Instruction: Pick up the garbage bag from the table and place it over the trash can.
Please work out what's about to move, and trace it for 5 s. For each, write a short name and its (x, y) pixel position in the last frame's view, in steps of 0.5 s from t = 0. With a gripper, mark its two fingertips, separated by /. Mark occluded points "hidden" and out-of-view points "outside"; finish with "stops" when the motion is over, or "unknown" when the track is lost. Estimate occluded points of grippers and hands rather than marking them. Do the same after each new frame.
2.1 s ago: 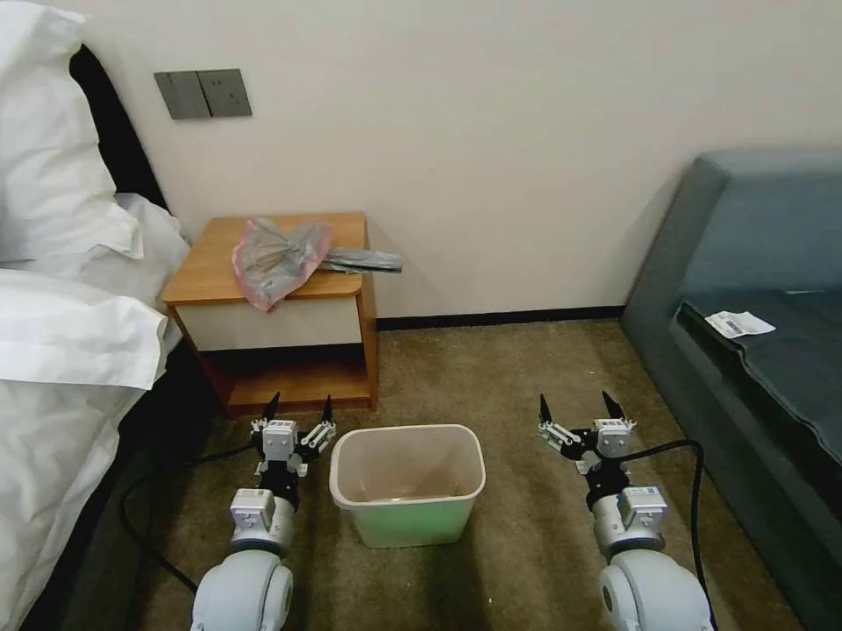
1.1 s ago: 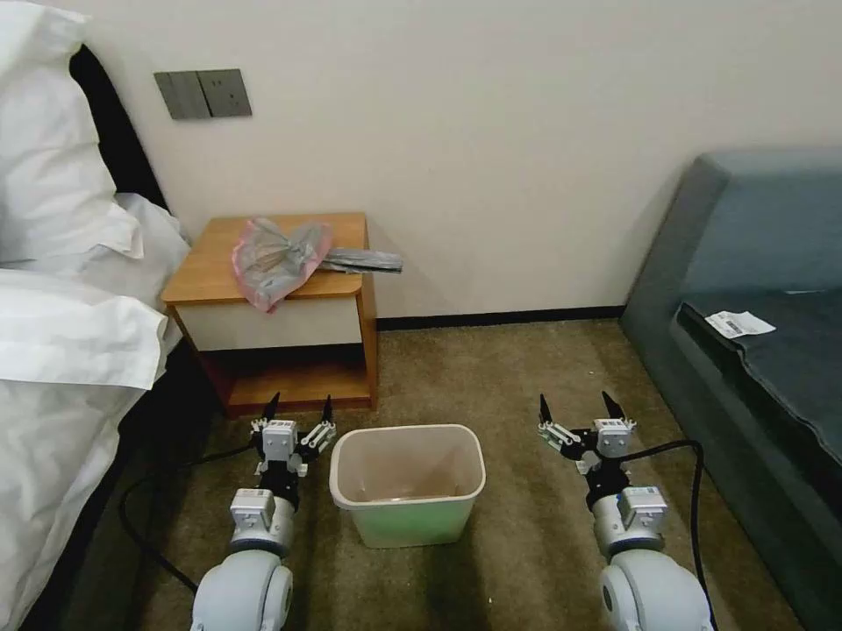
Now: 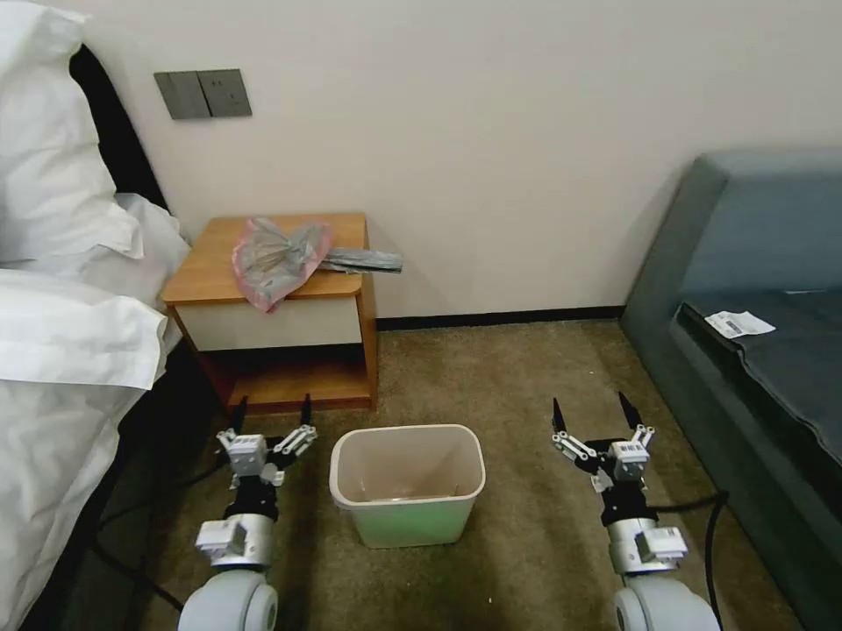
gray garbage bag with pink rim: (297, 260) (297, 260) (297, 260) (297, 260) (297, 260) (297, 260) (297, 260) (299, 261) (301, 263) (296, 309) (292, 371)
robot's left gripper: (243, 399)/(305, 395) (239, 402)/(302, 396) (223, 398)/(290, 390) (227, 405)/(291, 394) (236, 409)/(297, 396) (243, 414)/(304, 399) (239, 416)/(300, 401) (239, 415)/(300, 400) (224, 421)/(287, 405) (159, 416)/(228, 390) (133, 412)/(205, 383)
robot's right gripper: (622, 396)/(558, 402) (614, 361)/(544, 375) (527, 299)/(476, 335) (451, 267)/(424, 309) (406, 238)/(392, 282) (380, 241)/(369, 284) (376, 245)/(370, 270) (374, 257)/(374, 258) (383, 247)/(383, 247) (380, 292)/(380, 292) (379, 339)/(379, 339)

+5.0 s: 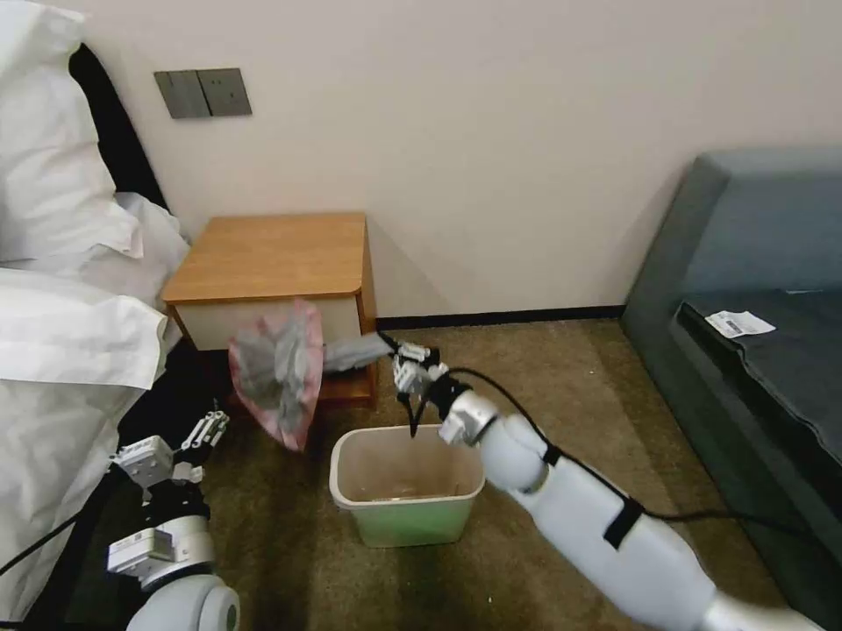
gray garbage bag with pink rim: (292, 371) (306, 430) (320, 465) (323, 473) (324, 475) (337, 471) stops
robot's left gripper: (133, 412)/(205, 383) (142, 413)/(214, 385) (152, 408)/(224, 382) (158, 404)/(230, 380) (164, 398)/(237, 377) (164, 396)/(239, 375) (221, 385)/(284, 364) (313, 430)/(368, 424) (332, 455)/(385, 449) (307, 452)/(361, 443) (294, 445)/(349, 432)
robot's right gripper: (379, 339)/(379, 339) (392, 401)/(392, 401) (410, 418)/(407, 425) (433, 416)/(417, 455) (457, 404)/(443, 463) (454, 401)/(441, 464) (476, 338)/(437, 389) (478, 335)/(433, 379) (470, 349)/(426, 394) (472, 358)/(429, 402) (484, 369)/(441, 409)

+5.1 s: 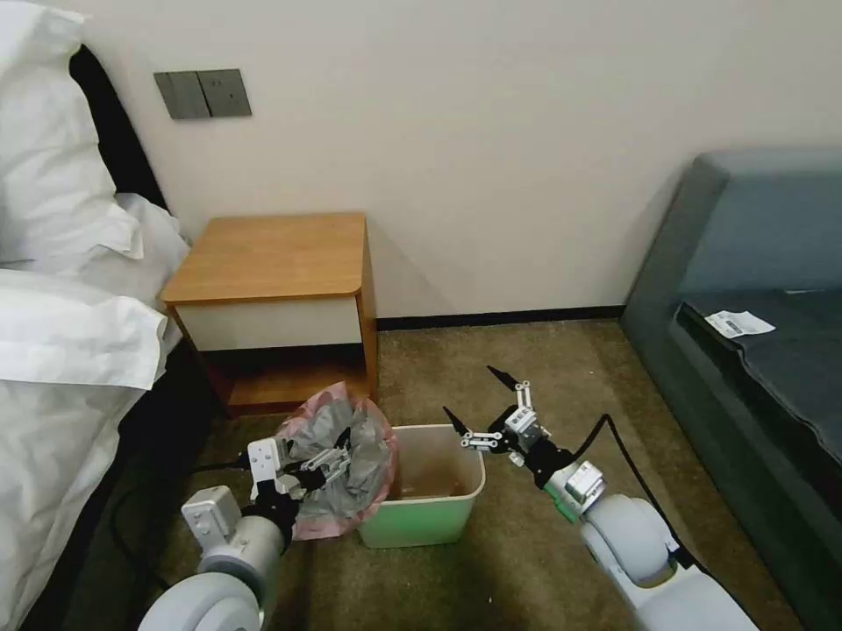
gray garbage bag with pink rim: (337, 464) (339, 465) (344, 462) (344, 458) (344, 463) (349, 462) (353, 460) (356, 458) (357, 460) (357, 464) (342, 446)
green trash can: (408, 484) (408, 484) (408, 484) (408, 484) (408, 484) (408, 484) (408, 484) (408, 484) (406, 482) (404, 478) (392, 451)
robot's left gripper: (293, 443)/(349, 429) (289, 459)/(343, 443) (299, 468)/(349, 449) (298, 465)/(348, 444) (293, 468)/(343, 447) (300, 478)/(346, 457) (307, 472)/(352, 453) (312, 475)/(356, 457) (327, 470)/(352, 460) (340, 468)/(343, 467) (326, 449)/(329, 448)
robot's right gripper: (489, 369)/(445, 409) (500, 376)/(456, 413) (498, 384)/(454, 421) (500, 386)/(456, 422) (498, 383)/(455, 420) (497, 385)/(454, 422) (498, 388)/(454, 425) (498, 389)/(455, 426) (501, 389)/(456, 427) (500, 386)/(456, 424) (497, 351)/(446, 389)

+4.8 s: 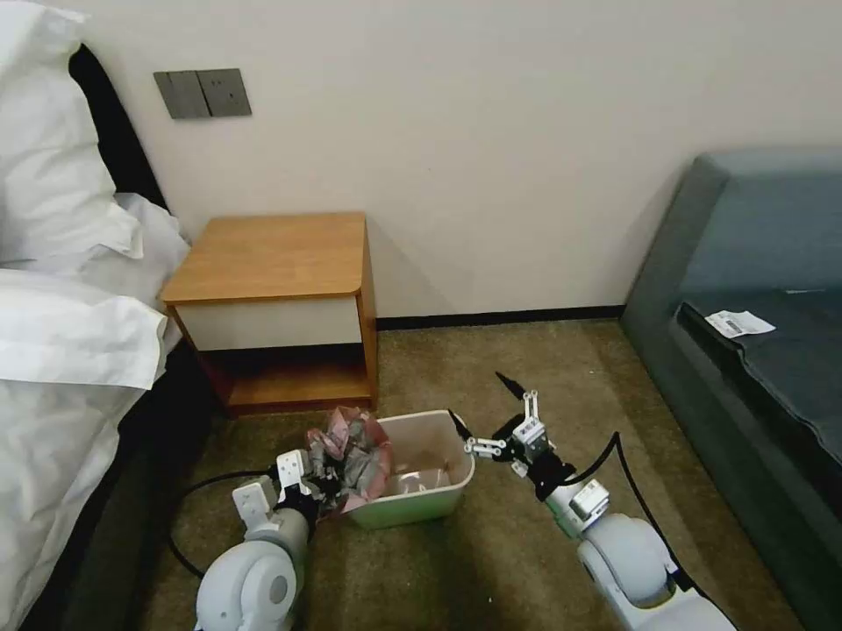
gray garbage bag with pink rim: (350, 459) (329, 426) (311, 398) (299, 390) (295, 387) (295, 388) (295, 389) (295, 389) (297, 392) (308, 389) (325, 381)
green trash can: (399, 469) (383, 423) (368, 390) (361, 379) (363, 373) (360, 375) (360, 376) (358, 378) (353, 385) (348, 389) (343, 382)
robot's left gripper: (332, 460)/(336, 458) (310, 422)/(314, 421) (291, 391)/(294, 390) (278, 377)/(282, 375) (273, 371)/(277, 370) (273, 373)/(278, 372) (273, 373)/(278, 372) (273, 375)/(277, 373) (270, 385)/(274, 384) stops
robot's right gripper: (499, 379)/(453, 415) (494, 316)/(434, 346) (427, 340)/(374, 384) (376, 360)/(325, 376) (374, 376)/(318, 381) (364, 373)/(307, 376) (342, 376)/(312, 379) (328, 376)/(327, 376) (328, 370)/(328, 370) (357, 348)/(357, 348) (403, 325)/(403, 325)

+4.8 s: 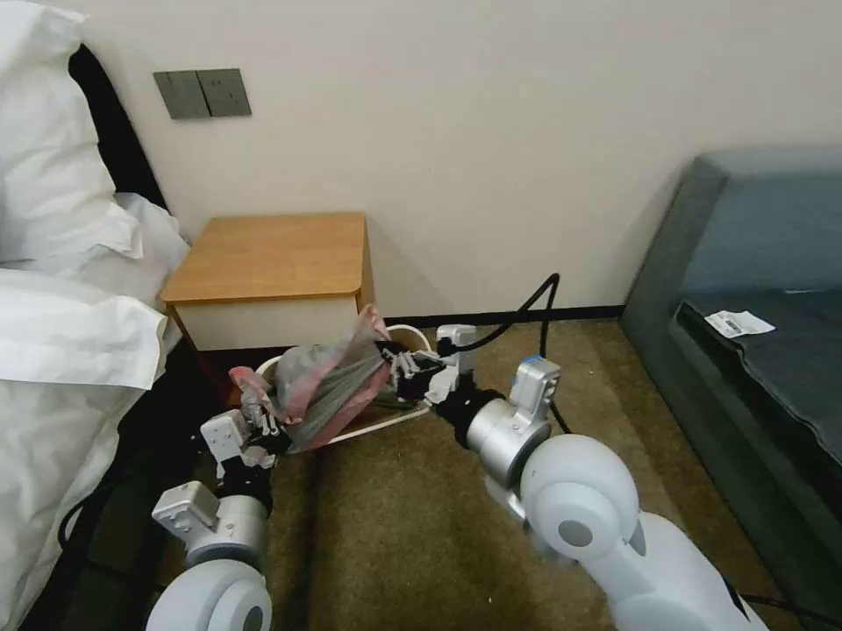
gray garbage bag with pink rim: (318, 384) (335, 376) (335, 390) (337, 392) (340, 394) (343, 397) (343, 398) (355, 401) (364, 398) (363, 385) (359, 378)
green trash can: (346, 388) (339, 372) (339, 380) (342, 380) (346, 383) (350, 385) (350, 386) (366, 405) (380, 418) (384, 411) (357, 383)
robot's left gripper: (268, 391)/(272, 389) (263, 390)/(268, 388) (260, 389)/(262, 387) (264, 386)/(266, 385) (270, 386)/(273, 385) (273, 389)/(276, 388) (274, 391)/(277, 390) (285, 398)/(288, 397) (307, 408)/(310, 408) (298, 401)/(301, 401) (267, 378)/(271, 377)
robot's right gripper: (383, 333)/(383, 334) (424, 321)/(424, 321) (449, 333)/(421, 346) (434, 340)/(380, 401) (392, 354)/(357, 421) (381, 346)/(361, 390) (367, 365)/(362, 373) (367, 344)/(367, 344) (380, 302)/(380, 302) (399, 291)/(399, 292) (437, 300)/(437, 300)

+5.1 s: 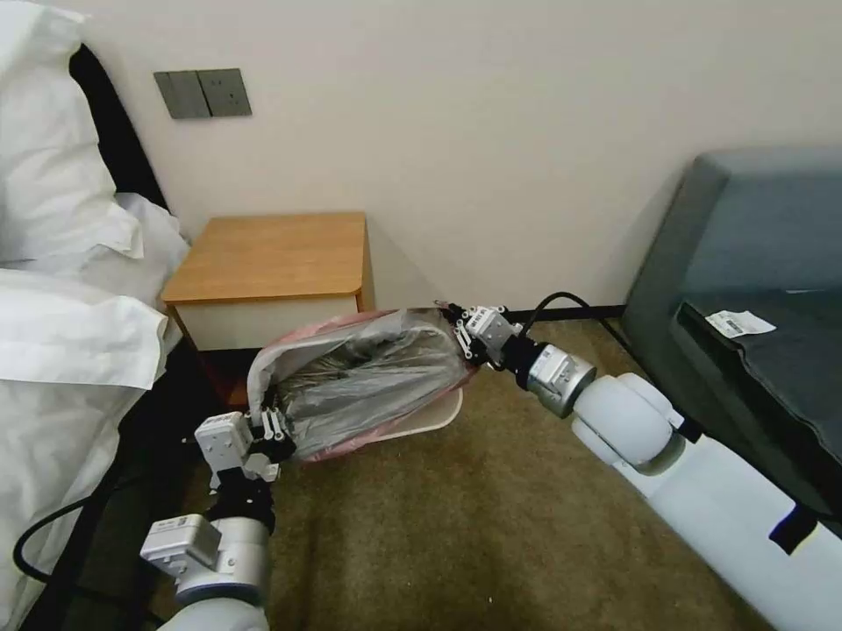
gray garbage bag with pink rim: (360, 379) (344, 365) (340, 359) (343, 357) (341, 352) (342, 351) (343, 352) (345, 352) (348, 352) (357, 353) (376, 366)
green trash can: (357, 383) (342, 366) (338, 359) (340, 357) (339, 352) (338, 351) (340, 352) (341, 352) (342, 352) (346, 352) (372, 365)
robot's left gripper: (265, 376)/(268, 375) (257, 369)/(260, 368) (256, 380)/(259, 378) (261, 381)/(264, 380) (261, 380)/(263, 378) (259, 379)/(261, 377) (262, 379)/(264, 377) (262, 379)/(265, 377) (264, 377)/(266, 375) (268, 375)/(270, 374) (314, 401)/(316, 399)
robot's right gripper: (439, 306)/(439, 306) (432, 330)/(432, 330) (468, 295)/(443, 313) (538, 303)/(482, 315) (470, 349)/(433, 330) (462, 319)/(433, 292) (444, 304)/(432, 289) (440, 295)/(439, 295) (450, 320)/(450, 319) (470, 330)/(469, 330) (470, 325)/(470, 325)

